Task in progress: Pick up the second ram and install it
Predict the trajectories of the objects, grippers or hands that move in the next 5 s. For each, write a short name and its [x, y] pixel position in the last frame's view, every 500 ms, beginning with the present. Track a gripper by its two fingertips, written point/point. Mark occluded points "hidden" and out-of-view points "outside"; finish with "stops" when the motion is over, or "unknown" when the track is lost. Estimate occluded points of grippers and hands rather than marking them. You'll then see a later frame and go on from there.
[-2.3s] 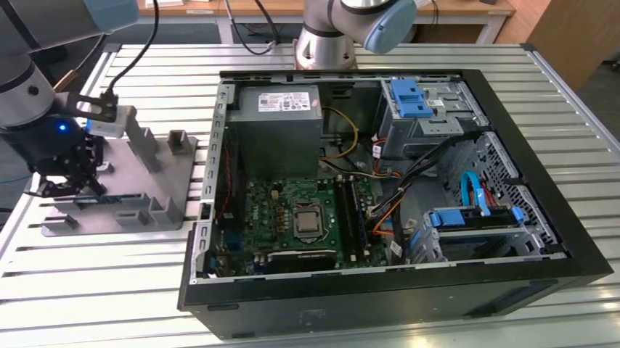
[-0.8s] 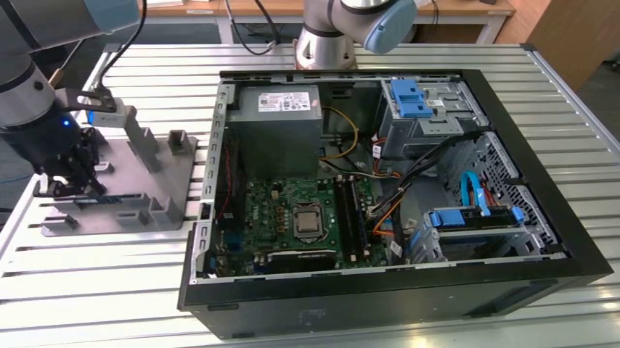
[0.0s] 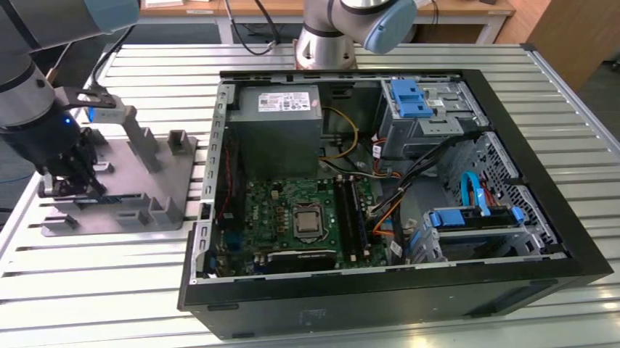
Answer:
gripper: [100, 197]/[100, 197] [100, 197]/[100, 197] [101, 197]/[101, 197] [101, 197]/[101, 197] [102, 196]/[100, 199] [102, 194]/[100, 201] [104, 196]/[101, 203] [105, 198]/[102, 205] [107, 200]/[104, 207] stops

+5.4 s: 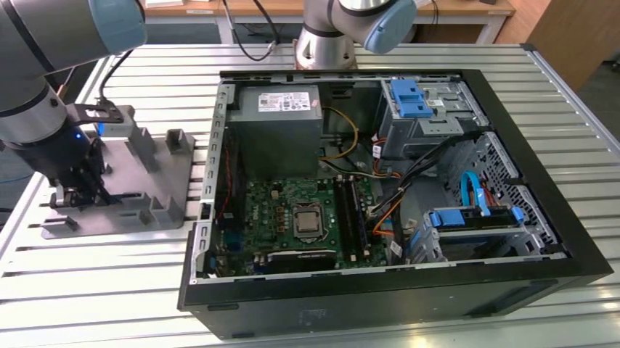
RAM stick: [101, 200] [101, 200] [101, 200] [101, 200] [99, 198] [97, 195] [94, 192] [92, 189] [89, 187] [88, 184] [86, 182]
gripper: [108, 203]/[107, 206] [108, 204]/[107, 206] [108, 204]/[107, 206] [108, 204]/[107, 206] [107, 203]/[106, 205] [104, 199]/[104, 201] [101, 196]/[101, 198] [99, 193]/[99, 195] [98, 191]/[97, 193] [96, 189]/[95, 191] [94, 187]/[93, 189]

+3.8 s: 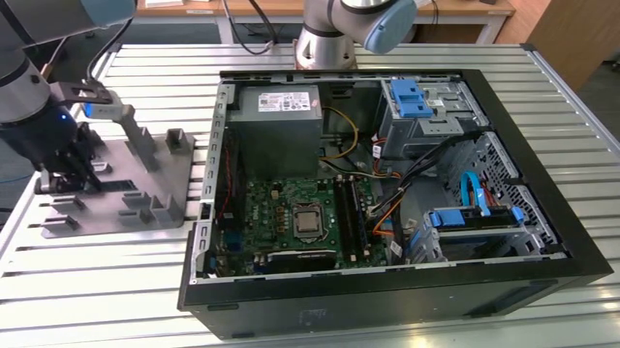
RAM stick: [90, 188] [88, 185] [87, 183] [85, 181] [83, 179] [81, 176] [79, 174] [78, 172] [76, 170] [74, 167] [72, 164]
gripper: [98, 192]/[98, 194] [96, 190]/[96, 192] [95, 188]/[94, 190] [93, 186]/[92, 188] [91, 184]/[91, 186] [89, 182]/[89, 184] [87, 179]/[87, 181] [85, 177]/[85, 179] [83, 175]/[83, 177] [81, 173]/[80, 175] [79, 170]/[78, 172]

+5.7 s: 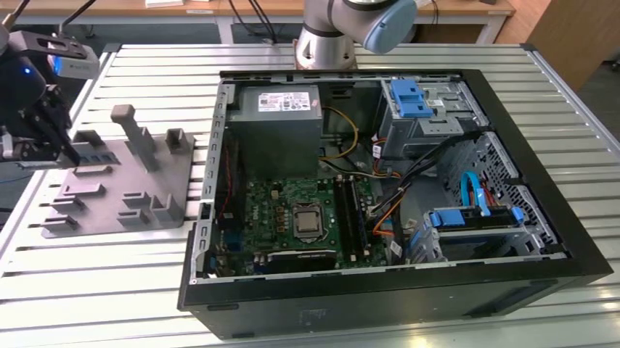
RAM stick: [69, 160] [66, 157] [64, 155] [61, 152] [59, 149] [57, 147] [55, 145] [52, 141] [48, 137] [45, 134] [42, 130]
gripper: [76, 167]/[75, 169] [74, 164]/[73, 166] [71, 162]/[71, 164] [69, 160]/[69, 162] [67, 157]/[66, 159] [65, 155]/[64, 157] [63, 153]/[63, 155] [60, 149]/[59, 151] [56, 145]/[55, 147] [53, 141]/[52, 143] [50, 138]/[49, 140]

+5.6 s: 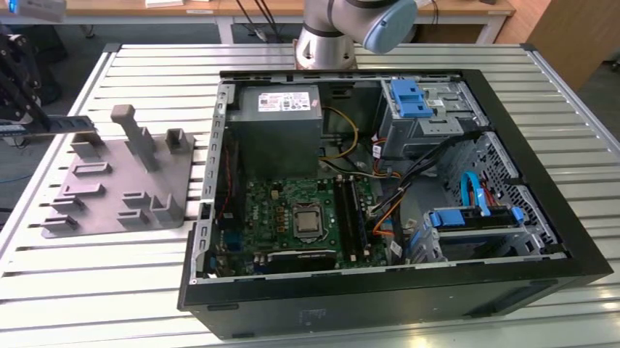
RAM stick: [39, 126] [37, 123] [35, 120] [33, 117] [30, 113] [28, 110] [27, 107] [29, 105] [31, 103] [33, 101] [35, 99]
gripper: [46, 134]/[45, 136] [44, 132]/[43, 134] [42, 129]/[40, 131] [39, 126]/[38, 128] [36, 123]/[35, 125] [33, 119]/[32, 122] [31, 117]/[29, 120] [24, 109]/[22, 112] [23, 109]/[22, 111] [27, 109]/[25, 111] [38, 108]/[36, 111]

